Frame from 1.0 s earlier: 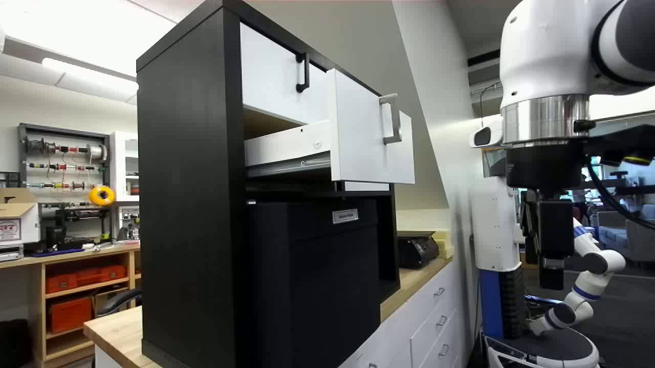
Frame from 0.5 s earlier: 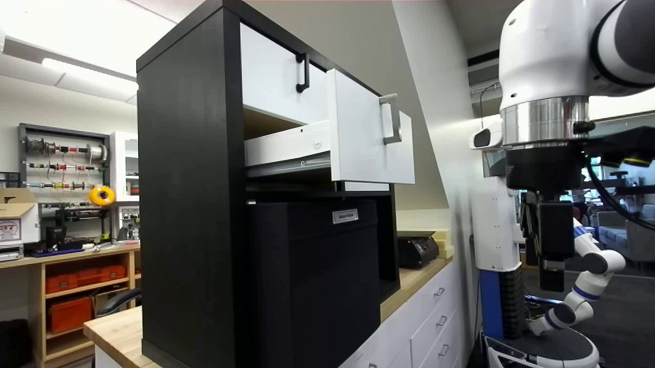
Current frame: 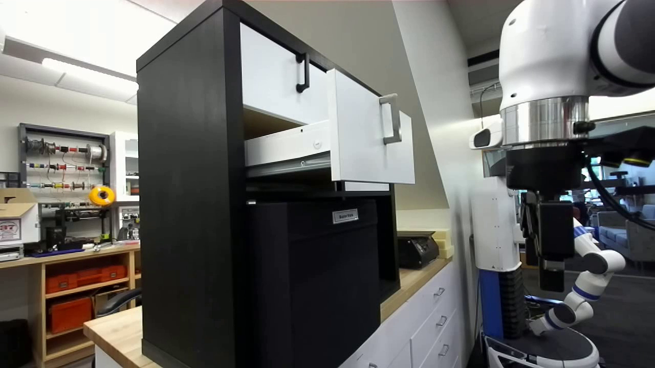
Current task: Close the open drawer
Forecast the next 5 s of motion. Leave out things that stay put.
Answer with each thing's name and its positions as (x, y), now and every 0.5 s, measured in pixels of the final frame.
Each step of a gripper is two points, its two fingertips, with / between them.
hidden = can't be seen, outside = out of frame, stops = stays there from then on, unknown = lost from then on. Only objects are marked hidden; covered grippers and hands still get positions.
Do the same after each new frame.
gripper: (533, 265)/(549, 288) (533, 265)/(549, 288) (533, 265)/(549, 288) (534, 265)/(549, 288) (501, 231)/(506, 247) (474, 199)/(470, 209) (455, 174)/(445, 181) (441, 152)/(425, 155) (429, 138)/(412, 138) (419, 133)/(402, 131) (407, 141)/(395, 140)

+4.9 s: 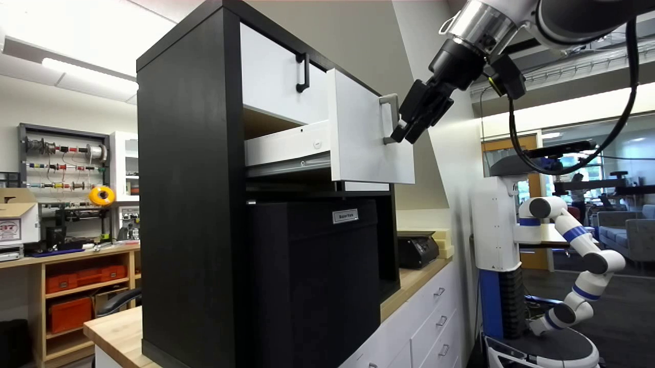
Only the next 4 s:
white drawer with gray handle: (327, 140) (327, 140) (325, 141) (315, 143) (298, 148) (281, 153) (272, 156) stops
gripper: (408, 140)/(395, 138) (399, 144)/(395, 144) (396, 144)/(393, 143) (382, 146)/(379, 146) (354, 151)/(351, 151) (329, 155)/(325, 155) (311, 160)/(308, 160) (311, 162)/(306, 162) (322, 165)/(306, 167)

